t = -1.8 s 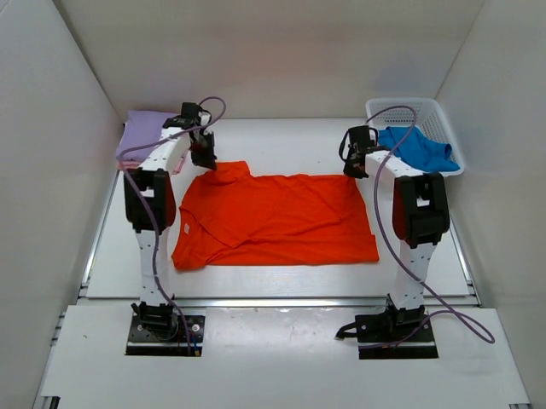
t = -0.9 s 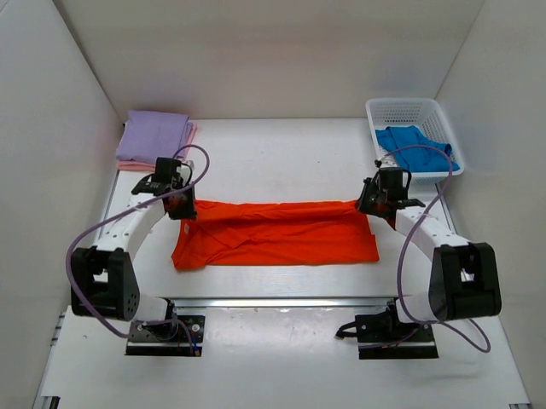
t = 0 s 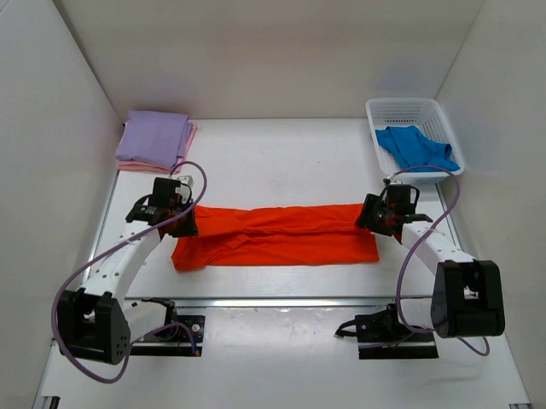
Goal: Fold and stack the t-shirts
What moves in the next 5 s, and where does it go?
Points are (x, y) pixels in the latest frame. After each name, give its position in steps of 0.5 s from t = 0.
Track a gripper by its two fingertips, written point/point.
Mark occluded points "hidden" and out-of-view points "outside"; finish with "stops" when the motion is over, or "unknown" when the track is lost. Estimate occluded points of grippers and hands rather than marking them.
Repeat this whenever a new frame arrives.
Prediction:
orange t-shirt: (274, 236) (274, 236) (282, 230) (291, 215) (276, 210) (272, 207) (272, 207) (272, 207) (272, 209) stops
robot's left gripper: (194, 232)/(198, 231) (210, 236)/(213, 235) (224, 230)/(224, 230) (256, 177)/(256, 177) (264, 167)/(265, 167) (260, 152)/(261, 152) (255, 123)/(257, 123) (241, 245)/(252, 246) (231, 256)/(244, 256) (233, 279)/(247, 279) (238, 282)/(253, 282)
robot's right gripper: (357, 222)/(369, 226) (352, 200)/(354, 200) (346, 217)/(346, 217) (329, 228)/(329, 228) (296, 247)/(296, 247) (291, 245)/(291, 245) (279, 223)/(283, 223) (315, 242)/(328, 242) (311, 257)/(311, 257) (306, 279)/(306, 279) (303, 276)/(312, 277)

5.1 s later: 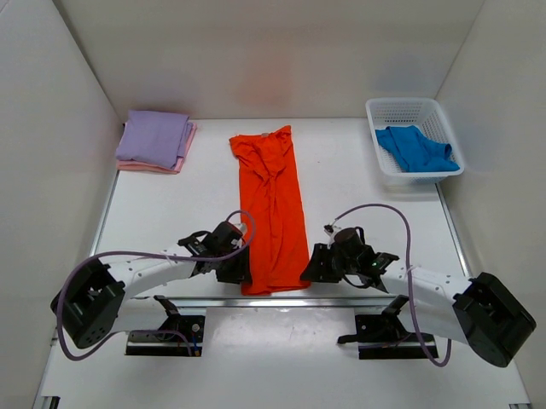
orange t-shirt: (272, 212) (270, 214) (269, 192) (269, 184) (269, 182) (269, 182) (268, 176) (267, 170) (270, 205) (269, 218) (268, 187)
robot's left gripper: (241, 282)/(254, 283) (242, 287)/(242, 287) (236, 228)/(236, 228) (237, 197)/(237, 197) (222, 187)/(230, 181) (233, 238)/(243, 232) (237, 228)/(243, 223) (244, 191)/(244, 191) (236, 244)/(236, 244) (233, 263)/(233, 263) (233, 158)/(239, 155)
robot's right gripper: (302, 278)/(309, 279) (302, 287)/(302, 287) (298, 234)/(298, 234) (296, 202)/(296, 202) (306, 177)/(316, 180) (300, 231)/(311, 235) (298, 226)/(301, 227) (296, 193)/(296, 193) (303, 254)/(303, 254) (303, 265)/(303, 265) (294, 152)/(298, 153)

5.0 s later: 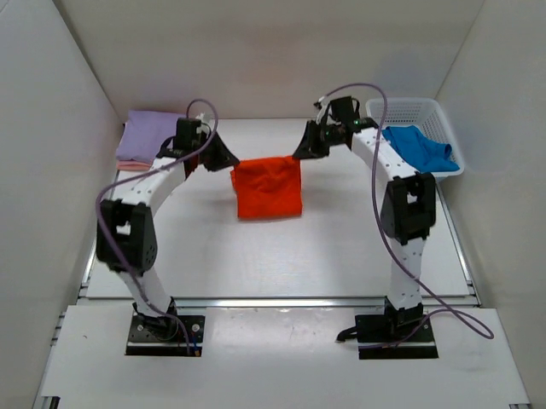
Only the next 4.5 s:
orange t-shirt: (268, 187) (268, 185) (268, 185) (272, 185) (229, 171) (185, 140) (174, 132) (164, 134) (159, 136) (157, 135)
robot's left gripper: (234, 162)/(238, 159) (225, 186)/(239, 173) (232, 185)/(252, 176) (250, 184)/(250, 184) (212, 160)/(214, 161) (170, 117)/(172, 117) (146, 107)/(149, 107) (130, 121)/(132, 121) (123, 128)/(148, 115) (192, 193)/(219, 187)
robot's right gripper: (294, 157)/(296, 158) (301, 166)/(309, 167) (323, 179)/(328, 180) (333, 181)/(338, 183) (329, 176)/(332, 177) (315, 186)/(318, 187) (297, 184)/(300, 184) (290, 182)/(293, 183) (286, 203)/(306, 206) (314, 205)/(333, 208)

